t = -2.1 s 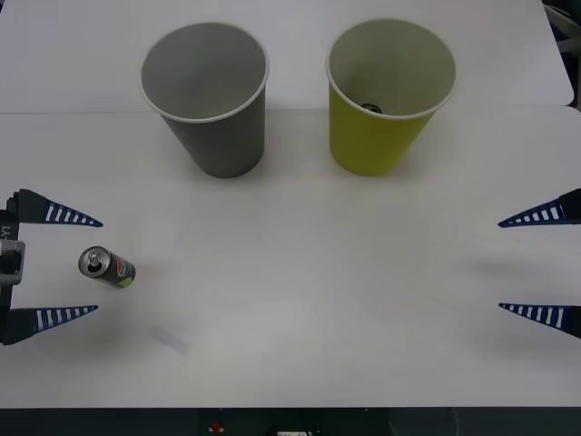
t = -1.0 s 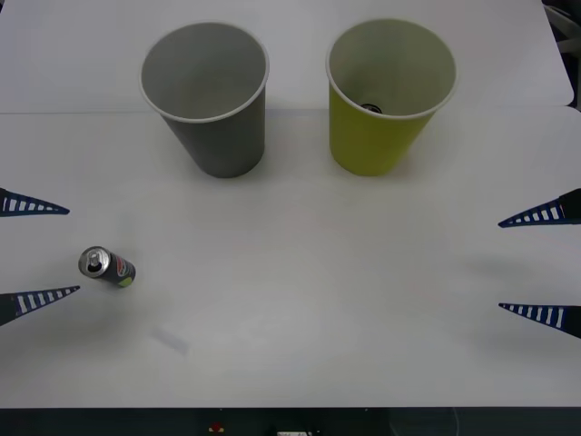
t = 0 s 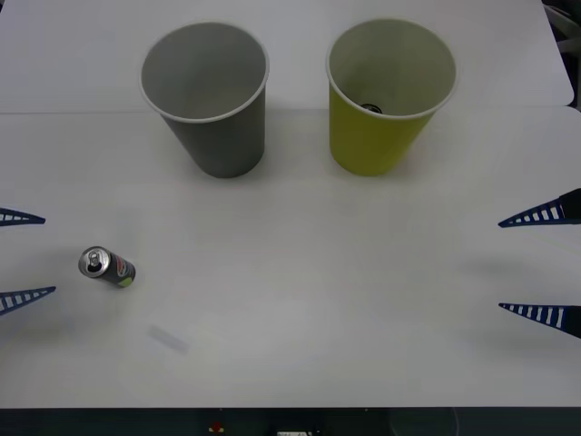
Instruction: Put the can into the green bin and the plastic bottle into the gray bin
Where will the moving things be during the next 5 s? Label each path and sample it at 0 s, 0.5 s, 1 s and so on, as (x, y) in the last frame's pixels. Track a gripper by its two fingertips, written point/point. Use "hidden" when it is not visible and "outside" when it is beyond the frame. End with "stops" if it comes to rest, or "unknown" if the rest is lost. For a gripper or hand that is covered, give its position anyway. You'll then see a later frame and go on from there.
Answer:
black soda can: (107, 267) (107, 267) (107, 267) (107, 267) (107, 267) (107, 267) (107, 266) (107, 262) (109, 254) (111, 247) (114, 229)
robot's left gripper: (51, 290)/(41, 228) (66, 294)/(50, 238) (86, 291)/(65, 242) (106, 288)/(82, 241) (119, 282)/(93, 238) (134, 281)/(107, 240) (131, 276)/(111, 247) (121, 262)/(120, 260) (126, 258)/(124, 255) (129, 245)/(128, 242) (133, 227)/(132, 225)

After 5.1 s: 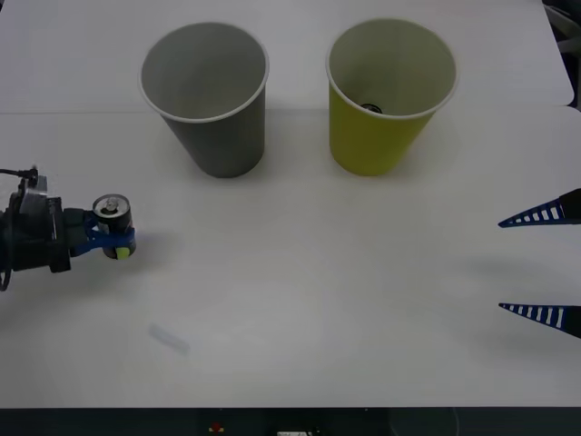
black soda can: (114, 226) (119, 205) (130, 187) (153, 155) (205, 108) (288, 65) (347, 45) (387, 37) (385, 78) (382, 118) (381, 132)
robot's left gripper: (134, 225)/(133, 222) (138, 205)/(138, 203) (148, 188)/(148, 186) (172, 160)/(171, 159) (231, 104)/(229, 103) (308, 63)/(306, 61) (378, 28)/(375, 26) (400, 30)/(397, 28) (417, 41)/(399, 29) (429, 52)/(381, 18) (386, 63)/(343, 24)

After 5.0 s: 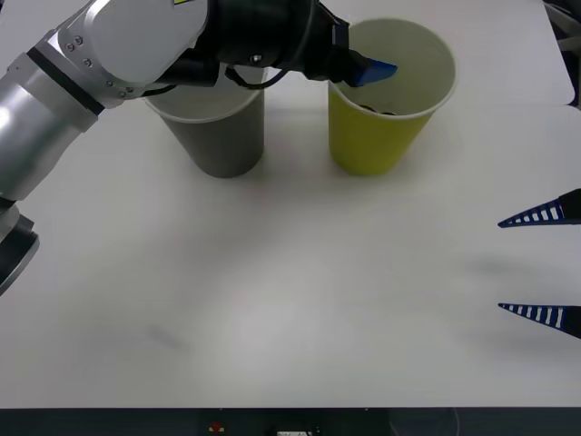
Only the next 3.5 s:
robot's left gripper: (386, 63)/(343, 24) (321, 111)/(284, 60) (269, 180)/(243, 119) (219, 229)/(206, 161) (156, 269)/(155, 199) (106, 294)/(116, 223) (85, 311)/(94, 238) (81, 312)/(90, 239)

